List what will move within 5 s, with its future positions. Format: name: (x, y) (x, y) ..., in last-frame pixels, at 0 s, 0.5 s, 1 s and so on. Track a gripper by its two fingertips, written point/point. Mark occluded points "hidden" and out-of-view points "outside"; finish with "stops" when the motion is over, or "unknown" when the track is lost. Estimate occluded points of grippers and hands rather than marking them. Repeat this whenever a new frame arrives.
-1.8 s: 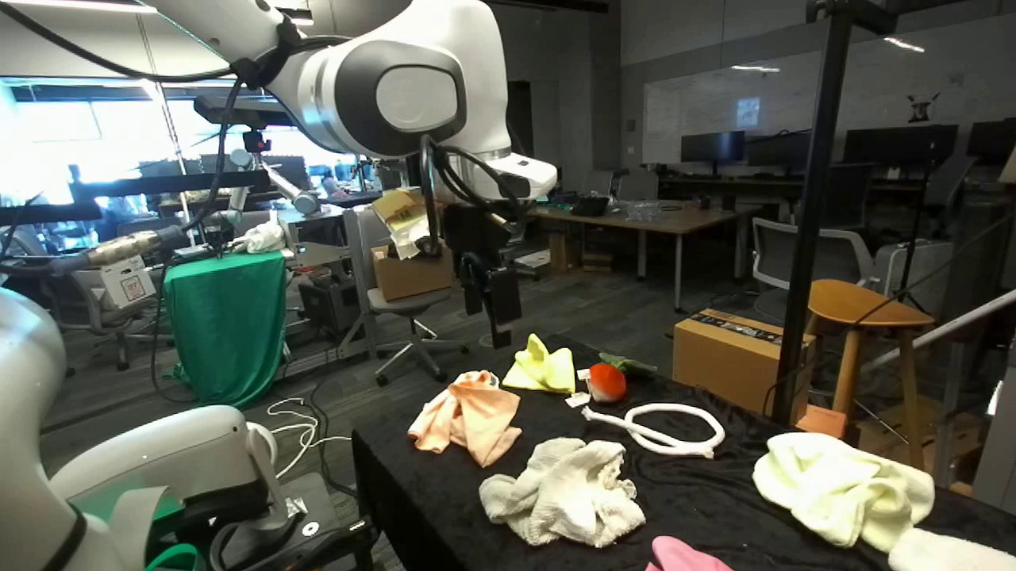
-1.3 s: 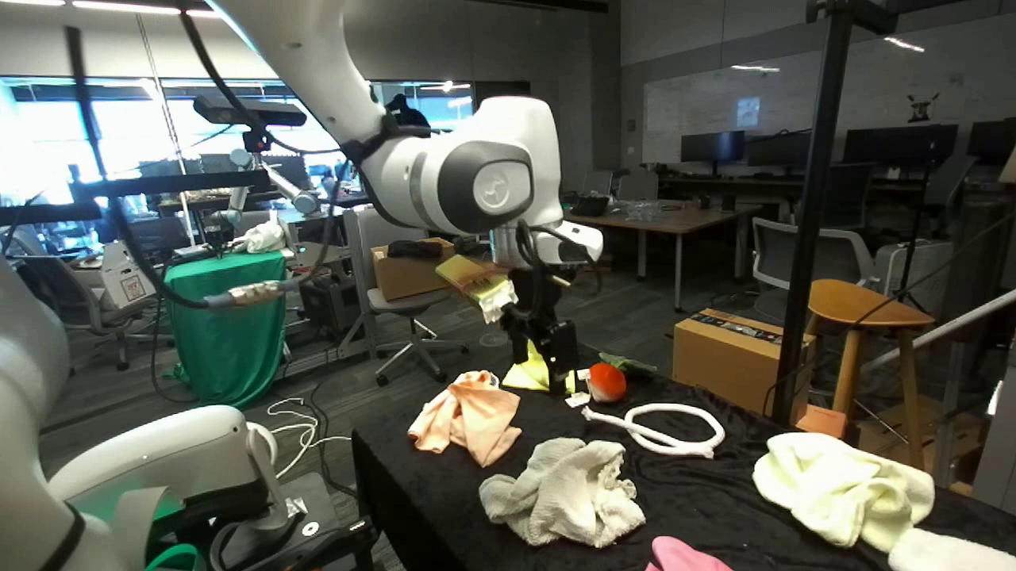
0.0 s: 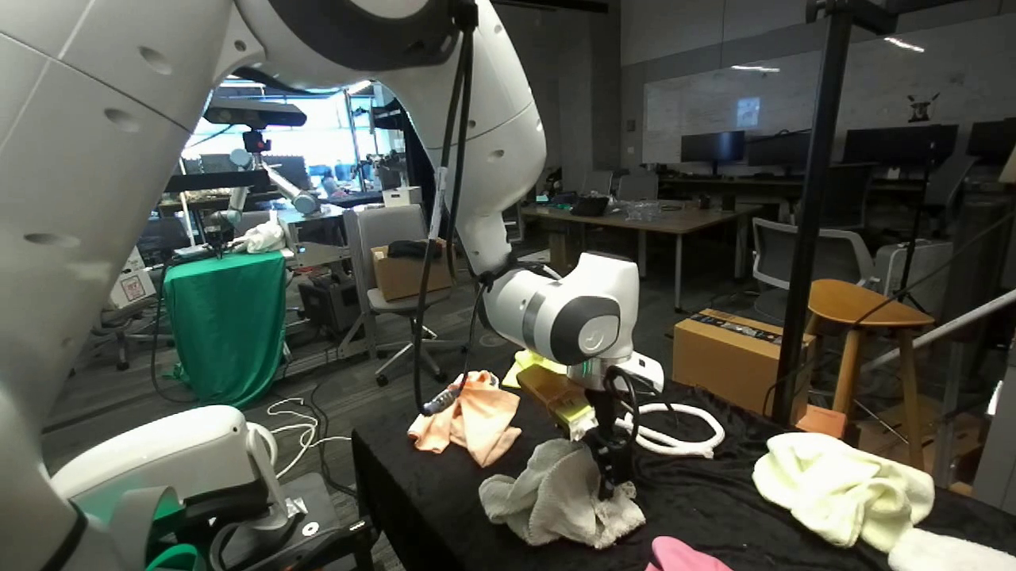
off-white cloth: (564, 493) (561, 500) (558, 498) (567, 471) (588, 426) (624, 383) (649, 366) (652, 367) (657, 379) (662, 391) (664, 395)
gripper: (606, 495)/(570, 460) (595, 503)/(571, 477) (583, 488)/(578, 482) (590, 461)/(586, 457) (613, 391)/(608, 387) (644, 345)/(641, 341) (671, 332)/(669, 327) (662, 332)/(660, 327) (658, 350)/(650, 328) (648, 363)/(633, 331) (613, 356)/(589, 333)

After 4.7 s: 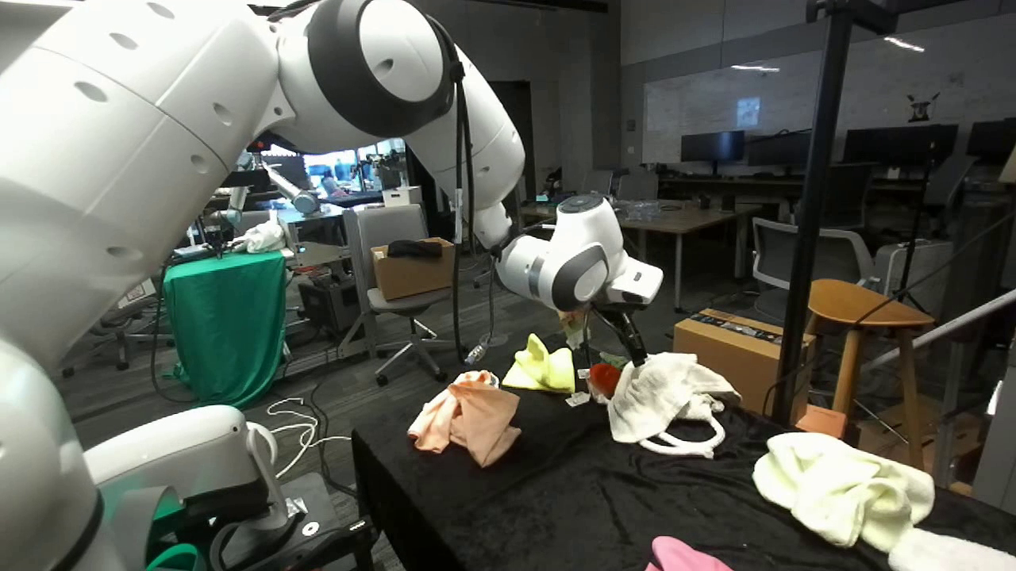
bright yellow cloth: (540, 368) (540, 368) (540, 368) (540, 368) (540, 368) (540, 368) (540, 368) (541, 369) (541, 368) (556, 355) (632, 319)
gripper: (641, 362)/(623, 332) (599, 353)/(572, 333) (572, 347)/(539, 339) (561, 337)/(523, 339) (546, 338)/(508, 342) (549, 346)/(512, 350) (553, 351)/(528, 354) (550, 355)/(547, 356) (557, 346)/(555, 346) (591, 299)/(589, 299) (654, 274)/(652, 274)

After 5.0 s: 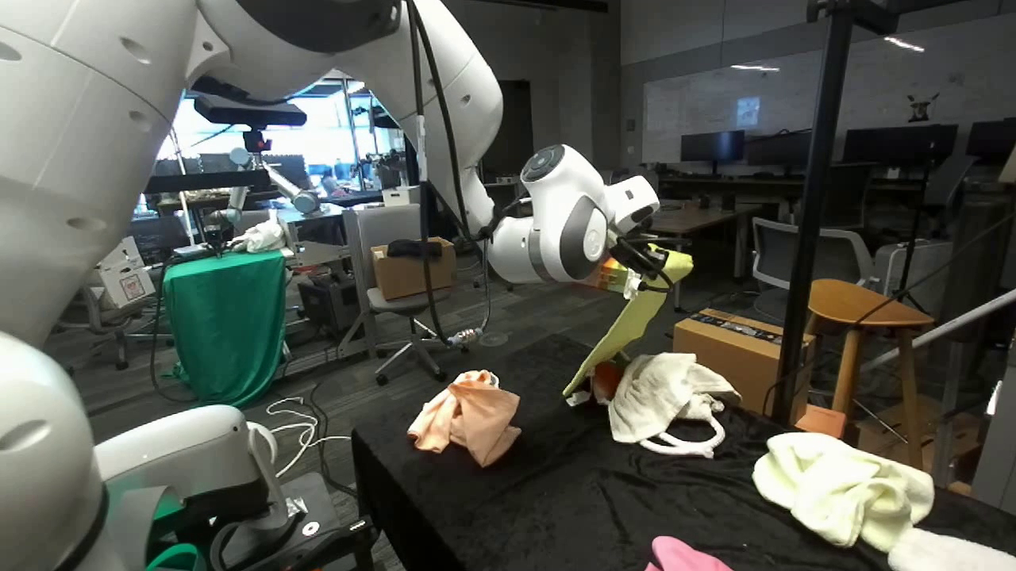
bright yellow cloth: (632, 319) (670, 323) (647, 363) (664, 395) stops
gripper: (654, 274)/(652, 274) (676, 291)/(675, 290) (653, 333)/(646, 332) (663, 348)/(634, 342) (679, 366)/(641, 356) (721, 392)/(681, 373) (799, 407)/(748, 379) (813, 432)/(762, 400) (832, 453)/(778, 422) (860, 469)/(802, 438) (852, 483)/(799, 453)

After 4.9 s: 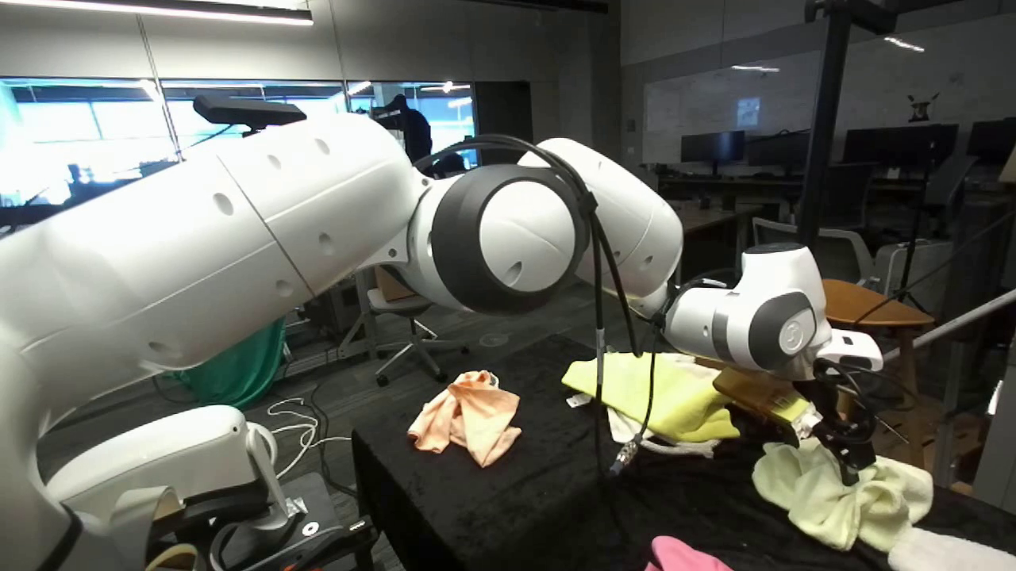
pale yellow-green cloth: (841, 493) (841, 496) (839, 493) (827, 487) (797, 449) (736, 401) (705, 388) (677, 379) (670, 402) stops
gripper: (853, 481)/(797, 450) (840, 485)/(815, 470) (820, 474)/(815, 471) (795, 470)/(790, 467) (762, 426)/(757, 423) (706, 370)/(702, 368) (655, 333)/(651, 332) (648, 343)/(643, 341) (663, 355)/(639, 346) (695, 372)/(657, 357) (739, 422)/(702, 395)

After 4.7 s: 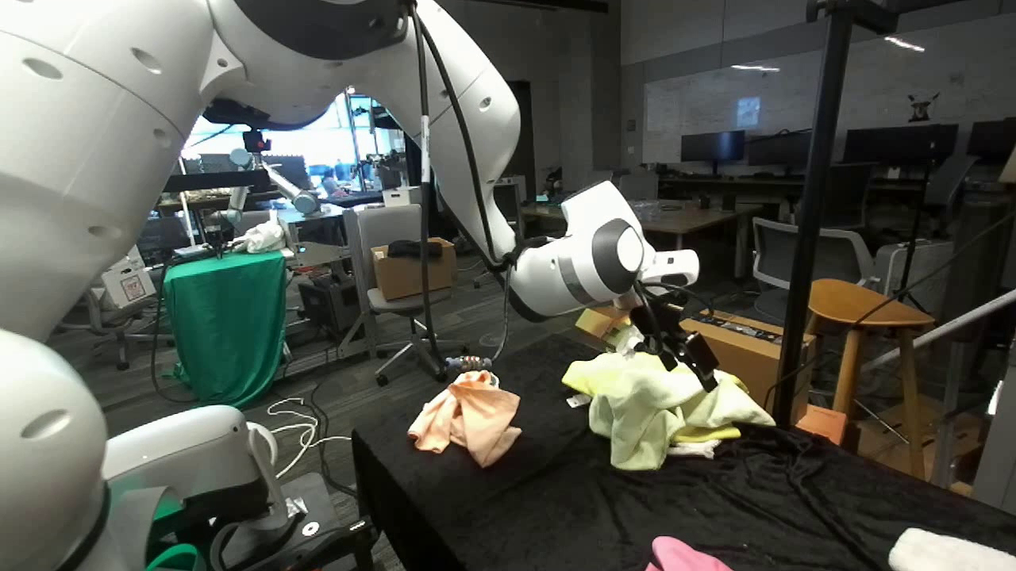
gripper: (712, 386)/(674, 368) (747, 429)/(710, 397) (818, 443)/(778, 398) (895, 486)/(855, 432) (933, 529)/(908, 470) outside/(940, 525) outside/(946, 532) outside/(954, 537) outside/(980, 567) outside/(972, 568) outside/(960, 566)

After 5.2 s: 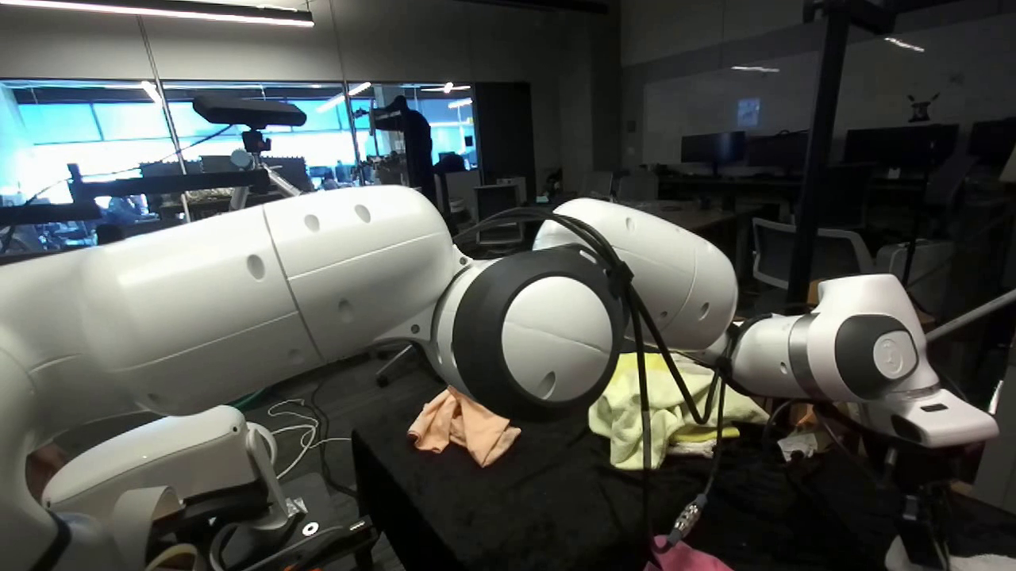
white terry towel: (956, 566) (955, 565) (944, 553) (927, 538) (898, 518) (862, 497) (765, 443) (682, 411) (661, 409) (666, 416) (672, 423)
gripper: outside/(959, 569) outside (926, 542)/(926, 536) (898, 500)/(898, 495) (844, 470)/(842, 465) (793, 432)/(789, 428) (700, 376)/(696, 374) (607, 334)/(603, 333) (601, 341)/(576, 335) (619, 380)/(580, 366) (635, 447)/(590, 433)

